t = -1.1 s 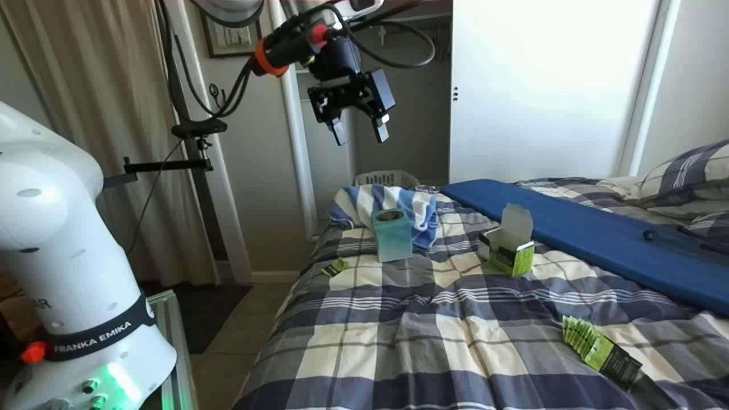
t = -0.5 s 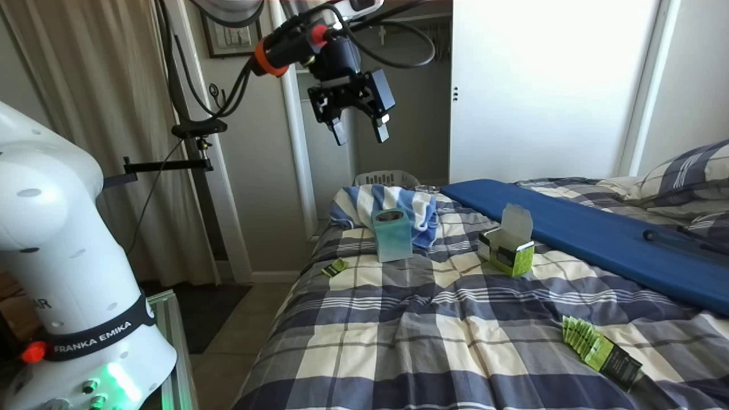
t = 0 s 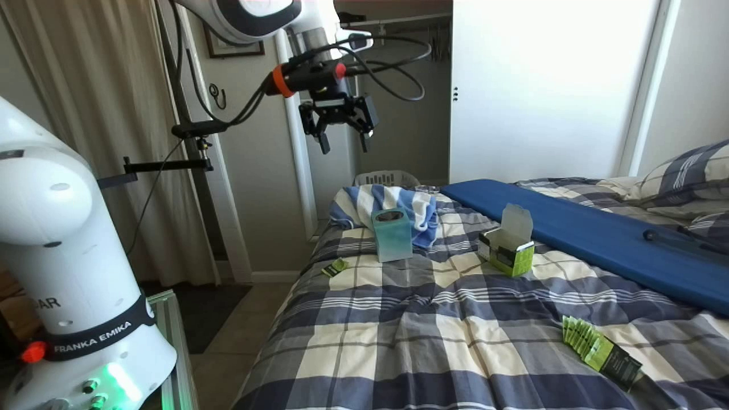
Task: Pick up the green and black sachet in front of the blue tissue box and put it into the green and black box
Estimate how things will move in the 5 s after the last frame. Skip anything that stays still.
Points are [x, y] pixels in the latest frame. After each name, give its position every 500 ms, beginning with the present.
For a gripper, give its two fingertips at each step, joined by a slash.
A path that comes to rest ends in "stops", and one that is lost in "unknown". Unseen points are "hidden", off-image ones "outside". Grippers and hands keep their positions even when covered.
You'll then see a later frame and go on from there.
green and black sachet: [335, 268] [335, 268] [335, 268] [335, 268] [335, 268] [335, 268] [335, 268] [335, 268] [336, 268] [336, 252] [336, 236]
gripper: [367, 150]/[330, 152] [340, 194]/[307, 188] [342, 233]/[312, 223] [345, 231]/[314, 221] [346, 237]/[318, 227] [348, 260]/[322, 249] [355, 264]/[330, 254] [350, 267]/[336, 261] [349, 269]/[344, 266] [347, 265]/[347, 265] [347, 239]/[347, 238]

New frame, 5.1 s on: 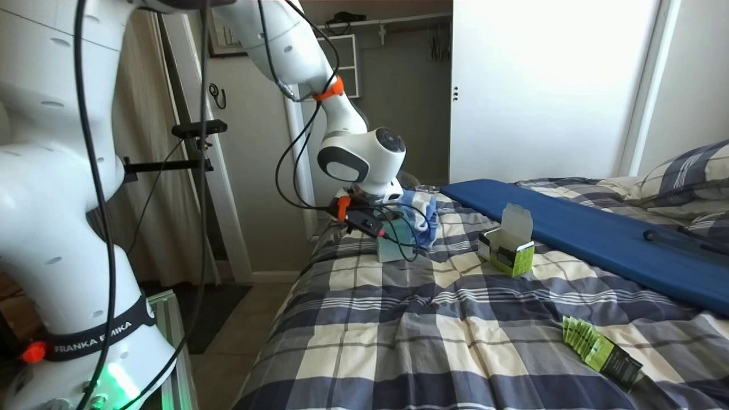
green and black sachet: [336, 233] hidden hidden hidden hidden [483, 233] [492, 237] [497, 237] [498, 236] hidden hidden
gripper: [349, 233]/[349, 233] [382, 199]/[382, 199] [410, 183]/[410, 182] [411, 183]/[411, 183] [451, 180]/[451, 180] [480, 213]/[480, 213] [496, 238]/[497, 238] [505, 233]/[505, 233] [498, 234]/[499, 233] [493, 244]/[499, 233] [490, 234]/[491, 220]

